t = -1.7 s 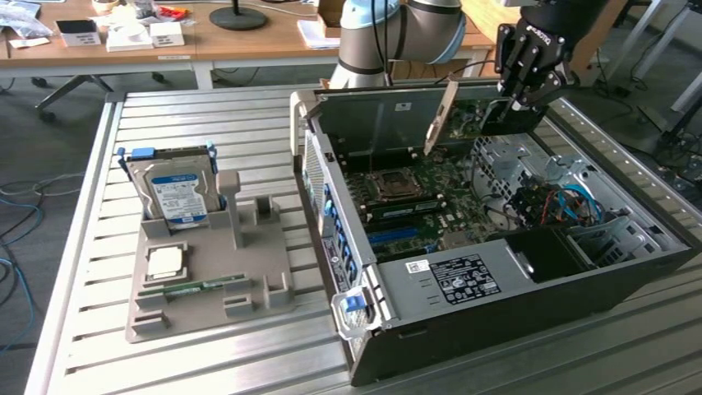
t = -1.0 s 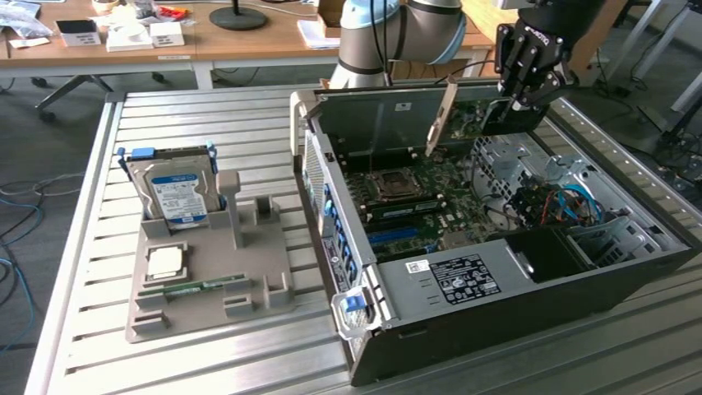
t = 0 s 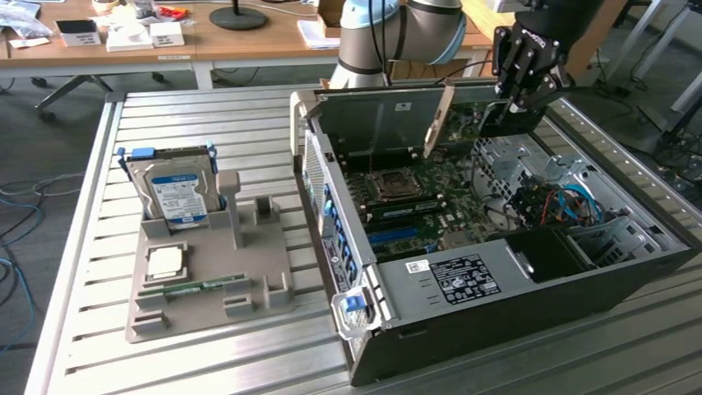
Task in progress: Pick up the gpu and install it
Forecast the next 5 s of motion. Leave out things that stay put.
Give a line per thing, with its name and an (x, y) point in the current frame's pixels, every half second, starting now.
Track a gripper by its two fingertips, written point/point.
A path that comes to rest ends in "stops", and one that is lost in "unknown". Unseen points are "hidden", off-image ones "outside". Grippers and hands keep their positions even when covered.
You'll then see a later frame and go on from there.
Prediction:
green graphics card with black fan: (485, 118) (484, 119) (483, 120) (483, 121) (482, 122) (481, 123) (480, 124) (478, 127) (477, 129) (476, 131) (473, 134)
gripper: (502, 105)/(508, 114) (501, 107)/(507, 115) (501, 107)/(507, 116) (500, 107)/(507, 116) (497, 108)/(504, 117) (497, 109)/(503, 118) (497, 109)/(503, 118) (498, 111)/(504, 120) (496, 114)/(502, 123) (493, 117)/(499, 126) (491, 122)/(497, 131)

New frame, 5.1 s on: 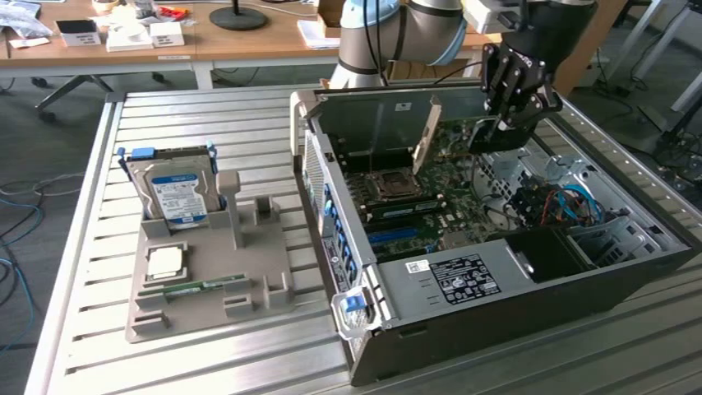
green graphics card with black fan: (473, 135) (471, 138) (469, 140) (468, 141) (466, 142) (465, 143) (464, 144) (462, 145) (460, 146) stops
gripper: (491, 122)/(497, 132) (491, 126)/(497, 135) (489, 128)/(495, 137) (489, 128)/(495, 137) (487, 129)/(493, 138) (487, 130)/(493, 140) (484, 131)/(490, 140) (481, 132)/(487, 141) (479, 134)/(485, 143) stops

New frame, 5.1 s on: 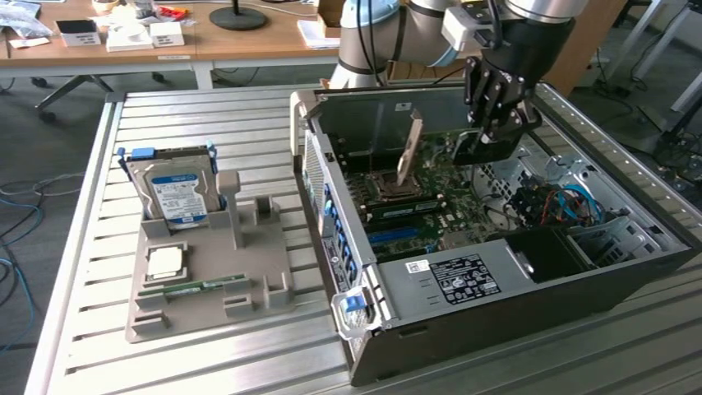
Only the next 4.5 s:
green graphics card with black fan: (456, 148) (454, 151) (452, 154) (451, 155) (451, 156) (450, 157) (449, 159) stops
gripper: (475, 135)/(481, 144) (472, 137)/(478, 147) (470, 141)/(475, 151) (469, 142)/(475, 151) (469, 144)/(474, 153) (468, 146)/(473, 155) (467, 147)/(472, 156) stops

